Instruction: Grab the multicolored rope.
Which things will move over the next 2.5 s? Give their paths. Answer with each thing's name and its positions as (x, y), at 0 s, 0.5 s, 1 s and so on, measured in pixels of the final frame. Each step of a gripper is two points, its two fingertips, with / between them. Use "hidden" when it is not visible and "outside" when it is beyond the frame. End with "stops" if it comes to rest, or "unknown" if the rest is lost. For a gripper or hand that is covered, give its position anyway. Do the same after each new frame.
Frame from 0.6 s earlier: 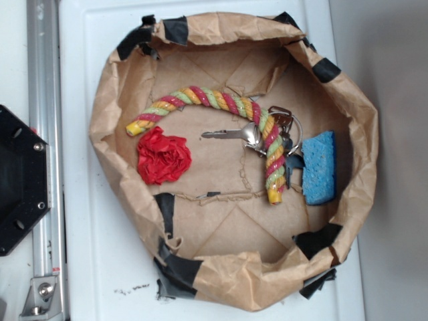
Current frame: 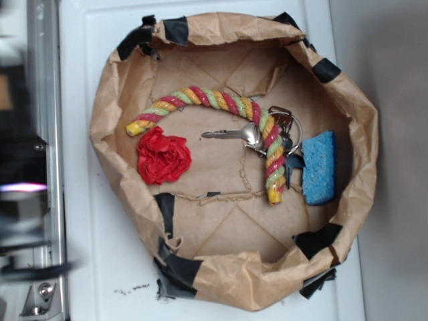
keys on a ring: (266, 137) (266, 137) (266, 137) (266, 137) (272, 133) (276, 130)
robot gripper: outside outside outside (241, 130)/(274, 101) (251, 121)/(271, 101) (255, 119)/(269, 104)

